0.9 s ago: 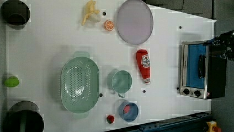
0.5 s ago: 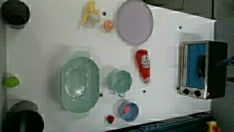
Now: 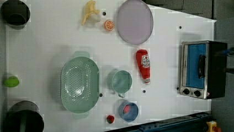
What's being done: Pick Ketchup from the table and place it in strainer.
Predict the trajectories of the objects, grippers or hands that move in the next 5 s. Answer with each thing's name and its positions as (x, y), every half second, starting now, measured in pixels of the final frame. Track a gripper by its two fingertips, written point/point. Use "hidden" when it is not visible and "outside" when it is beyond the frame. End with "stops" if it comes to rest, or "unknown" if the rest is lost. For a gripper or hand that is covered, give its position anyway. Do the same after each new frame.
red ketchup bottle: (144, 65) (144, 65) (144, 65) (144, 65) (144, 65) (144, 64) (145, 64) (156, 68) (175, 68) (144, 80) (115, 87)
robot gripper: (215, 54)/(224, 70) (174, 58)/(186, 66) (158, 58)/(169, 59) (145, 62)/(157, 62) (141, 64)/(152, 64) (139, 66)/(148, 65) (140, 65)/(149, 65) (150, 68)/(159, 68) (168, 68)/(178, 69) (136, 80)/(147, 81) (112, 86)/(123, 87)

